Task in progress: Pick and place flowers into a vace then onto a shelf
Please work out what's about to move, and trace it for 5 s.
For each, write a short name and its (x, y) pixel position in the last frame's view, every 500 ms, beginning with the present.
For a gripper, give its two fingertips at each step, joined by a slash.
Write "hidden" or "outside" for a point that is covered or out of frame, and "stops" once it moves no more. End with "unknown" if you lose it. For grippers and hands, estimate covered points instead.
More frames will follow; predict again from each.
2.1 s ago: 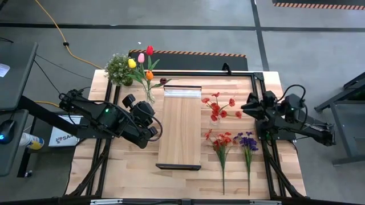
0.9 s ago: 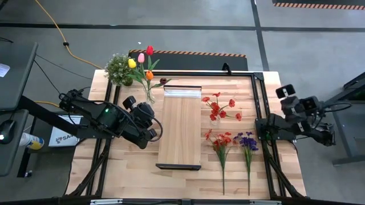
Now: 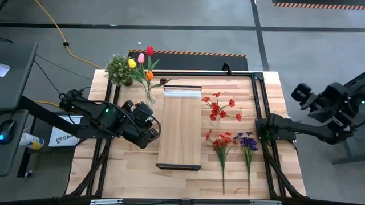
robot's left gripper: (149, 115)/(153, 120) (147, 122)/(151, 127) (147, 123)/(151, 127) stops
robot's right gripper: (306, 114)/(300, 109) (291, 125)/(285, 123) (287, 127)/(282, 125) (304, 138)/(298, 135) (298, 145)/(293, 140) (292, 134)/(288, 130) (294, 121)/(289, 117) (303, 102)/(297, 98) (302, 91)/(295, 88) (294, 94)/(286, 91) (280, 104)/(275, 101)

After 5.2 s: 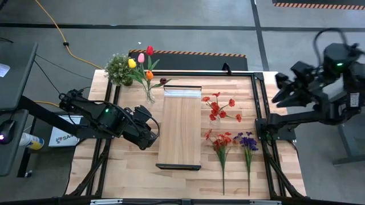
robot's right gripper: (274, 107)/(269, 103) (282, 133)/(274, 131) (275, 156)/(267, 153) (272, 164)/(266, 160) (264, 173)/(261, 168) (253, 173)/(253, 169) (254, 162)/(257, 159) (248, 161)/(251, 157) (251, 158)/(255, 155) (261, 163)/(265, 160) (261, 169)/(265, 166)

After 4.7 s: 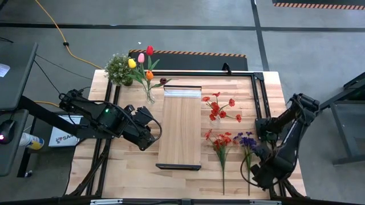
purple flower bunch: (248, 151) (248, 151) (247, 152) (246, 152) (246, 153) (245, 153) (243, 156) (249, 150) (250, 138) (249, 138) (246, 141)
robot's right gripper: (269, 164)/(274, 162) (255, 171)/(259, 168) (247, 166)/(251, 164) (244, 165)/(248, 163) (243, 167)/(246, 165) (243, 167)/(246, 165) (247, 166)/(247, 166) (254, 160)/(255, 160) (257, 150)/(258, 150) (251, 142)/(252, 142) (249, 152)/(249, 152)

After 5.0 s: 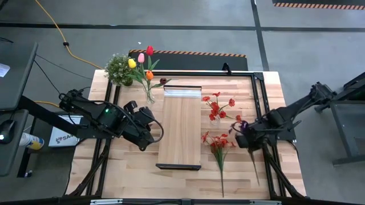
purple flower bunch: (246, 141) (245, 155) (238, 161) (236, 149) (254, 122) (276, 95) (277, 82) (278, 69) (271, 74) (264, 82) (260, 86)
robot's right gripper: (249, 152)/(249, 152) (249, 165)/(249, 165) (247, 176)/(247, 176) (238, 168)/(238, 168) (249, 143)/(249, 143) (269, 101)/(269, 101) (270, 71)/(270, 71) (263, 75)/(263, 75) (255, 85)/(255, 85) (250, 91)/(250, 91) (246, 94)/(247, 94)

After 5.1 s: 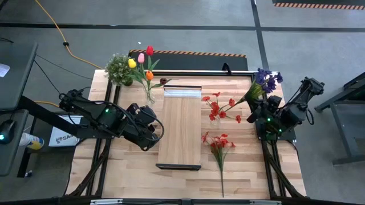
purple flower bunch: (259, 87) (258, 85) (261, 82) (259, 84) (254, 89) (250, 87) (247, 86) (241, 89) (244, 87) (241, 88) (237, 90)
robot's right gripper: (246, 95)/(246, 95) (244, 92)/(244, 92) (246, 88)/(246, 88) (245, 92)/(245, 92) (241, 97)/(241, 97) (234, 100)/(234, 100) (237, 94)/(237, 94) (234, 97)/(234, 97) (235, 94)/(235, 94) (234, 95)/(234, 95) (232, 96)/(232, 96)

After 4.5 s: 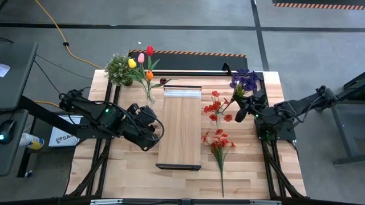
purple flower bunch: (241, 88) (237, 90) (234, 92) (234, 94) (233, 95) (231, 99) (228, 101) stops
robot's right gripper: (234, 95)/(234, 95) (232, 96)/(232, 96) (229, 100)/(229, 100) (228, 100)/(229, 100) (228, 102)/(229, 101) (227, 108)/(228, 106) (228, 113)/(230, 111) (233, 113)/(234, 111) (236, 121)/(237, 118) (243, 143)/(243, 142) (248, 165)/(248, 164)

